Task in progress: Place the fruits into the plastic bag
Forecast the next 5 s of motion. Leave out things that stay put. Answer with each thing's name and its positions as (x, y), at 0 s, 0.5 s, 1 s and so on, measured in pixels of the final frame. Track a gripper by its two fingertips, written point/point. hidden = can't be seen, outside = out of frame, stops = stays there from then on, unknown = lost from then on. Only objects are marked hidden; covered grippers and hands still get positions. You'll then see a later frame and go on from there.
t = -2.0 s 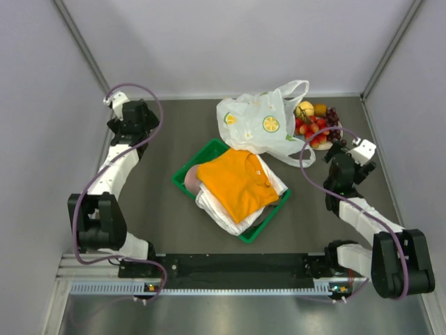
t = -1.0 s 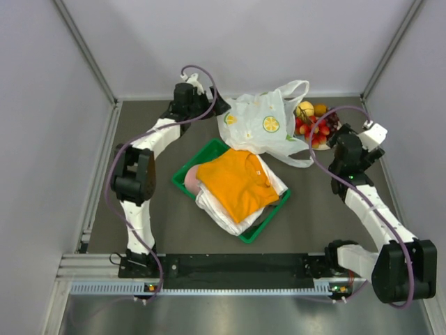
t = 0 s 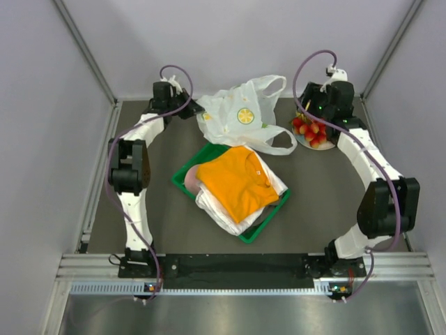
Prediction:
white plastic bag with lemon print: (241, 115) (236, 114) (237, 116) (243, 115) (239, 113) (227, 108) (226, 110) (223, 108) (222, 104) (220, 112) (220, 112)
robot's left gripper: (205, 110)/(205, 110) (200, 107)/(200, 107) (189, 106)/(202, 98) (197, 125)/(210, 117) (207, 119)/(207, 119) (188, 105)/(188, 105) (190, 109)/(190, 109) (188, 102)/(188, 102) (180, 97)/(187, 90) (158, 93)/(173, 83) (154, 97)/(173, 87)
robot's right gripper: (297, 101)/(312, 104) (277, 102)/(288, 103) (278, 94)/(288, 96) (277, 91)/(289, 93) (277, 89)/(288, 90) (275, 89)/(287, 89) (270, 84)/(280, 83) (269, 96)/(277, 95) (255, 108)/(262, 108) (243, 134)/(252, 133) (246, 148)/(253, 144)

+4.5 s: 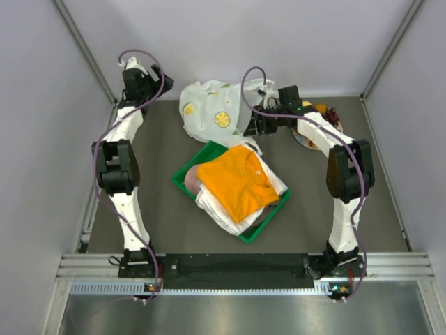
white plastic bag with lemon print: (220, 112) (220, 112) (220, 112) (220, 108) (221, 97) (221, 94) (223, 94) (221, 96) (213, 102) (213, 106) (214, 111)
robot's left gripper: (156, 91)/(172, 81) (155, 97)/(175, 87) (153, 102)/(174, 94) (168, 105)/(189, 100) (206, 92)/(224, 93) (221, 99)/(233, 98) (227, 106)/(236, 103) (234, 101)/(234, 101) (211, 101)/(211, 101) (206, 100)/(206, 100) (203, 94)/(203, 94)
robot's right gripper: (244, 135)/(253, 133) (246, 148)/(253, 145) (245, 145)/(252, 142) (248, 146)/(250, 145) (238, 92)/(238, 92) (228, 91)/(228, 91) (223, 90)/(223, 90) (224, 92)/(225, 93) (248, 81)/(271, 84) (259, 97)/(280, 95) (259, 116)/(278, 112)

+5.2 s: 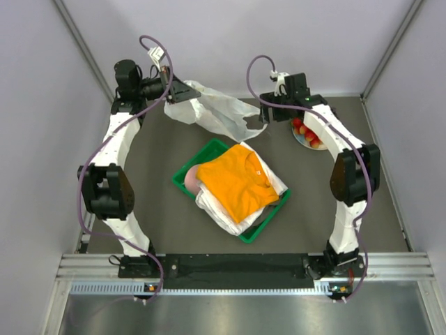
white plastic bag with lemon print: (213, 112) (213, 112) (231, 100) (238, 103) (236, 112) (233, 114) (232, 113) (235, 115) (238, 118) stops
robot's left gripper: (200, 93)/(200, 93) (199, 90)/(199, 90) (187, 81)/(187, 81) (190, 90)/(190, 90) (190, 114)/(200, 105) (179, 127)/(193, 121) (184, 124)/(188, 122) (193, 103)/(193, 103) (199, 108)/(199, 108) stops
robot's right gripper: (260, 120)/(278, 116) (259, 121)/(265, 120) (276, 87)/(276, 87) (280, 84)/(280, 84) (273, 90)/(273, 90) (272, 92)/(272, 92) (271, 92)/(271, 92) (272, 95)/(280, 97) (271, 109)/(291, 111) (303, 103)/(323, 108) (305, 104)/(323, 106)

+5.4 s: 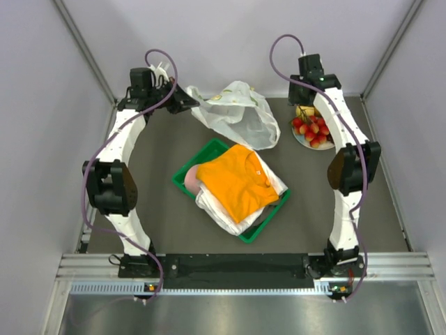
bunch of red lychee-like fruit: (311, 131) (311, 131) (311, 131) (311, 131) (311, 131) (311, 132) (310, 135) (306, 135) (306, 134) (298, 115) (273, 114)
robot's right gripper: (294, 104)/(309, 105) (294, 110)/(308, 110) (295, 112)/(308, 112) (296, 111)/(307, 111) (298, 114)/(308, 113) (302, 115)/(307, 115) (305, 119)/(308, 119) (305, 116)/(308, 116) (310, 114)/(313, 115) (308, 94)/(312, 94) (255, 83)/(258, 82)

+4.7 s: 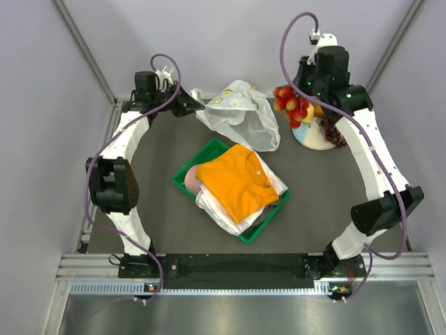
bunch of red lychee-like fruit: (292, 105) (260, 120) (255, 128) (261, 129) (260, 120) (253, 107) (243, 118) (241, 126) (242, 130) stops
robot's left gripper: (204, 107)/(204, 107) (205, 104)/(205, 104) (205, 104)/(205, 104) (210, 103)/(210, 103) (211, 105)/(211, 105) (212, 106)/(212, 106) (218, 104)/(218, 104) (219, 98)/(219, 98) (217, 102)/(217, 102) (214, 102)/(214, 102) (212, 101)/(212, 101)
robot's right gripper: (295, 82)/(298, 82) (243, 98)/(245, 97) (255, 108)/(258, 107) (258, 112)/(260, 112) (258, 99)/(261, 99) (253, 86)/(255, 86) (239, 97)/(242, 97) (238, 114)/(240, 113) (233, 117)/(244, 114) (237, 117)/(254, 113) (243, 111)/(263, 106)

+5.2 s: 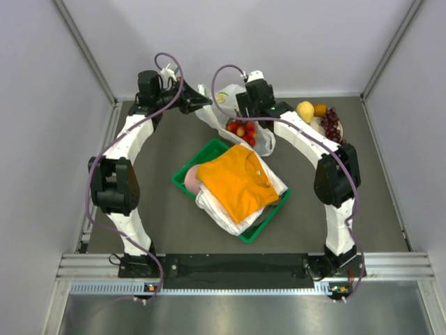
white plastic bag with lemon print: (238, 120) (238, 120) (239, 118) (244, 112) (244, 111) (246, 106) (251, 112) (250, 117) stops
bunch of red lychee-like fruit: (242, 131) (242, 131) (244, 130) (249, 126) (250, 126) (252, 122) hidden (256, 134) stops
robot's left gripper: (212, 101)/(212, 101) (212, 101)/(212, 101) (212, 96)/(212, 96) (205, 89)/(205, 89) (205, 89)/(205, 89) (203, 79)/(203, 79) (200, 79)/(200, 79) (201, 90)/(201, 90) (202, 90)/(202, 90) (202, 92)/(202, 92) (202, 95)/(202, 95)
robot's right gripper: (247, 113)/(265, 108) (259, 121)/(266, 119) (268, 112)/(268, 112) (279, 95)/(279, 95) (279, 98)/(279, 98) (284, 82)/(284, 82) (288, 74)/(288, 74) (270, 87)/(287, 85) (256, 86)/(280, 82) (282, 60)/(306, 61) (329, 77)/(353, 84)

